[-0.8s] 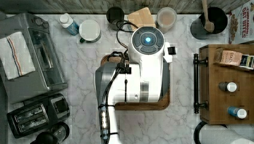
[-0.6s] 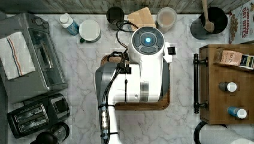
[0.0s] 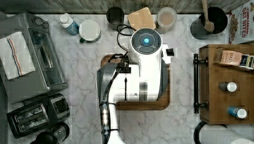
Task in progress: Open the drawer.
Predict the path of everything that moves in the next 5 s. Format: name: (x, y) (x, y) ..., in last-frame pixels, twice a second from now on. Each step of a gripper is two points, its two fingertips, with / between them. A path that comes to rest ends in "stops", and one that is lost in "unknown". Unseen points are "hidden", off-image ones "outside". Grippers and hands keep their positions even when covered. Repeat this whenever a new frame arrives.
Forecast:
gripper: (149, 75)/(133, 63) (157, 77)/(138, 72) (185, 71)/(165, 68) (207, 74)/(187, 72) (210, 77)/(190, 77) (208, 74)/(189, 75) (203, 74)/(185, 74) (203, 80)/(186, 79) (201, 83)/(184, 81) stops

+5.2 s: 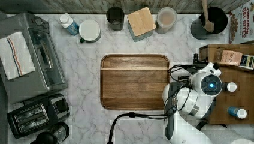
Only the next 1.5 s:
wooden drawer with black handle: (225, 84) (224, 84) (220, 84) (202, 84)
gripper: (201, 78)/(184, 78) (199, 79)/(183, 78) (198, 79)/(181, 78) (176, 79)/(160, 77)

